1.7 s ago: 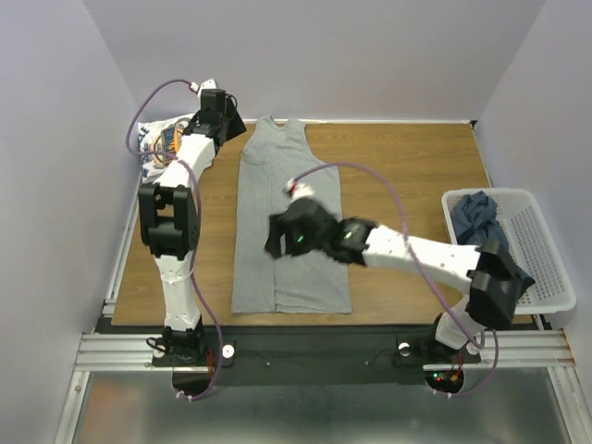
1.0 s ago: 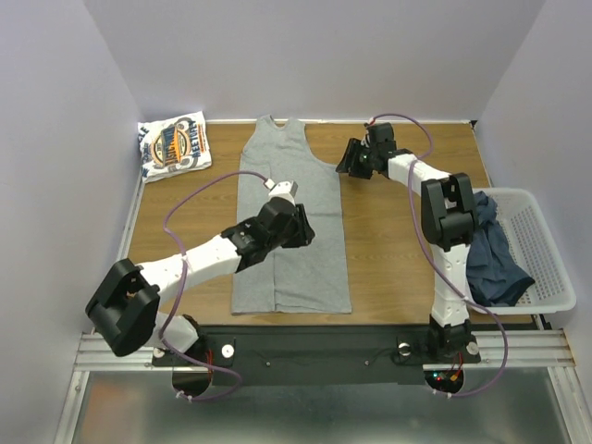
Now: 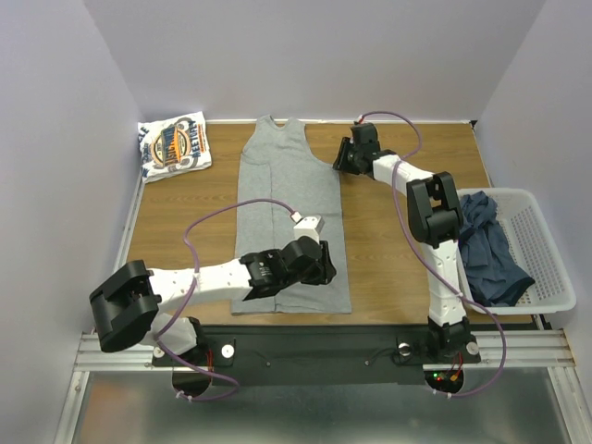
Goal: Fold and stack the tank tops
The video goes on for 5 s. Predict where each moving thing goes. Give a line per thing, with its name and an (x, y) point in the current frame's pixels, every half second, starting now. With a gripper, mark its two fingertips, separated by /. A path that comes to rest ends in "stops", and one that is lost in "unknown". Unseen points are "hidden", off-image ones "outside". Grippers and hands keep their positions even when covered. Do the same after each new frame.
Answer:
grey tank top: (290, 222) (290, 222) (290, 222) (290, 222) (290, 222) (299, 223) (315, 223) (315, 223) (313, 223) stops
robot's left gripper: (324, 270)/(336, 271) (329, 282)/(345, 285) (342, 296)/(356, 300) (346, 305)/(357, 308) (354, 310)/(357, 311) (362, 312)/(362, 312) (377, 309)/(377, 309) (360, 307)/(360, 307) (353, 306)/(353, 306) (346, 305)/(346, 305) (336, 309)/(336, 309)
robot's right gripper: (333, 165)/(341, 167) (335, 166)/(338, 167) (336, 166)/(336, 166) (336, 166)/(336, 166) (336, 166)/(336, 166) (343, 164)/(343, 164) (367, 163)/(367, 163) (366, 163)/(366, 163) (364, 160)/(364, 160) (357, 156)/(357, 156) (347, 157)/(347, 157)

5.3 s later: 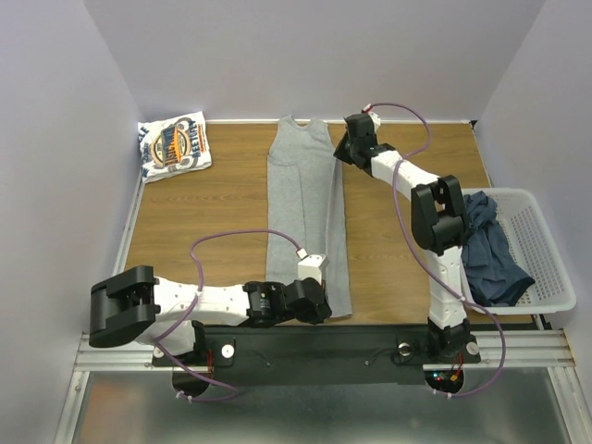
robot's left gripper: (330, 312)/(330, 312) (325, 314)/(325, 314) (320, 317)/(320, 317) (317, 317)/(317, 317) (315, 318)/(315, 318) (312, 319)/(313, 319) (291, 305)/(304, 304) (263, 303)/(272, 299) (260, 315)/(271, 310) (258, 307)/(270, 301) (263, 310)/(271, 307)
robot's right gripper: (338, 151)/(338, 151) (326, 155)/(326, 155) (318, 154)/(318, 154) (314, 156)/(314, 156) (308, 154)/(308, 154) (304, 160)/(306, 160) (297, 153)/(310, 157) (318, 206)/(333, 208) (344, 273)/(359, 275) (344, 298)/(359, 301) (334, 312)/(348, 315)

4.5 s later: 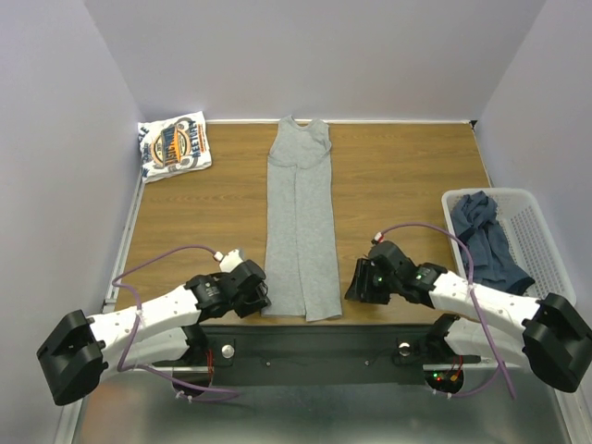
grey tank top: (302, 223) (302, 223) (302, 223) (302, 232) (301, 238) (298, 226) (297, 214) (296, 207) (295, 202) (294, 199) (294, 197)
robot's left gripper: (258, 307)/(270, 302) (263, 310)/(271, 308) (269, 313)/(270, 312) (281, 329)/(282, 329) (283, 336)/(284, 335) (283, 295)/(284, 294) (278, 261)/(279, 260) (273, 234)/(274, 233) (271, 216)/(272, 216) (268, 207)/(270, 206) (268, 201)/(269, 201)
robot's right gripper: (344, 299)/(358, 301) (333, 313)/(348, 315) (336, 312)/(340, 313) (352, 316)/(352, 316) (352, 316)/(352, 316) (332, 288)/(334, 288) (321, 253)/(322, 253) (317, 226)/(319, 226) (313, 210)/(314, 210) (311, 201)/(312, 201) (311, 195)/(312, 195)

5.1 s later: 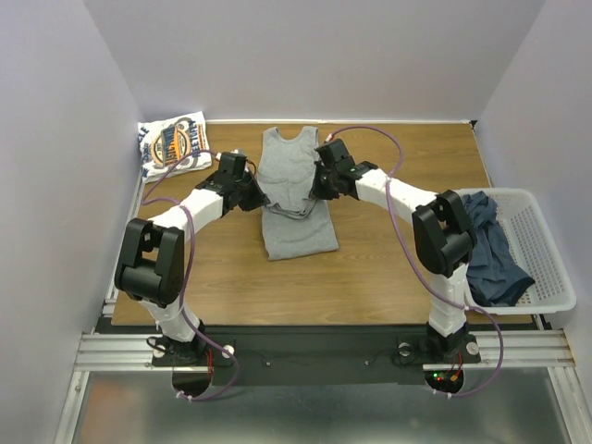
grey tank top: (294, 196) (294, 192) (293, 186) stops
robot's left gripper: (268, 201)/(269, 201) (269, 196)/(270, 196) (265, 182)/(266, 182) (265, 185)/(271, 181) (250, 171)/(257, 165) (284, 192)/(284, 192) (290, 186)/(290, 186) (278, 172)/(278, 172) (267, 167)/(270, 165) (258, 175)/(266, 171) (259, 176)/(268, 173)
robot's right gripper: (312, 194)/(313, 194) (311, 188)/(312, 189) (310, 172)/(311, 172) (307, 178)/(316, 180) (305, 165)/(321, 170) (310, 189)/(313, 190) (303, 187)/(307, 188) (299, 173)/(311, 174) (298, 174)/(309, 175) (298, 171)/(311, 172) (297, 169)/(312, 171)

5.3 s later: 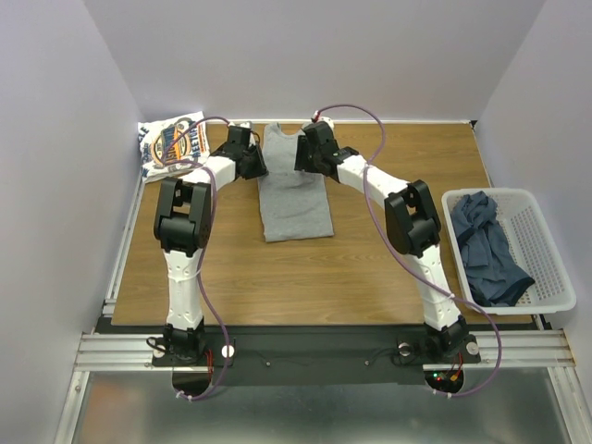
grey tank top: (293, 184) (293, 184) (293, 184) (294, 183) (295, 182) (295, 182) (295, 182) (295, 182) (295, 182) (301, 191) (313, 210)
robot's left gripper: (262, 174)/(269, 172) (265, 174)/(265, 174) (264, 174)/(264, 174) (262, 169)/(262, 169) (260, 171)/(261, 171) (249, 168)/(260, 163) (261, 246)/(271, 239) (265, 238)/(275, 231) (266, 242)/(274, 235) (272, 235)/(273, 234) (284, 264)/(284, 264)
robot's right gripper: (298, 162)/(313, 164) (305, 165)/(320, 166) (313, 163)/(326, 165) (316, 170)/(322, 171) (318, 168)/(329, 170) (325, 167)/(345, 171) (334, 224)/(353, 229) (328, 226)/(340, 232) (325, 226)/(334, 231) (331, 230)/(331, 231) (335, 269)/(336, 269)

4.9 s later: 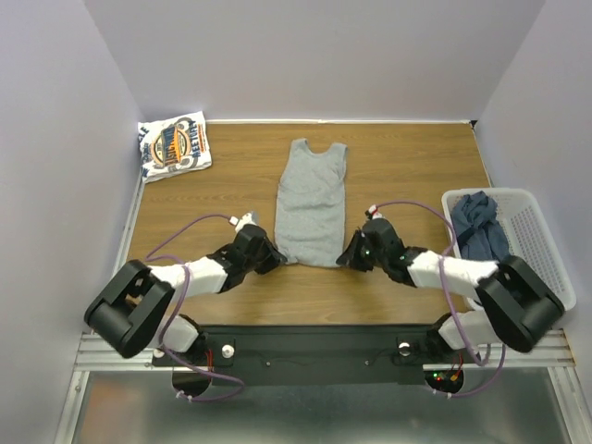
grey tank top: (312, 206) (320, 233) (321, 221) (314, 211) (322, 203) (329, 195) (332, 192) (336, 191) (342, 194) (338, 203) (323, 215)
robot's left gripper: (284, 259)/(284, 259) (274, 272)/(274, 272) (278, 230)/(278, 230) (287, 181)/(287, 181) (327, 149)/(327, 149) (332, 164)/(340, 160) (322, 135)/(327, 132) (340, 191)/(342, 191) (336, 205)/(338, 204) (321, 217)/(323, 217) (307, 229)/(310, 229)
robot's right gripper: (337, 263)/(337, 263) (338, 282)/(338, 282) (328, 245)/(328, 245) (339, 217)/(340, 217) (365, 198)/(365, 199) (367, 195)/(375, 199) (368, 166)/(380, 171) (352, 187)/(363, 190) (361, 179)/(373, 183) (353, 211)/(364, 214) (348, 213)/(361, 217)

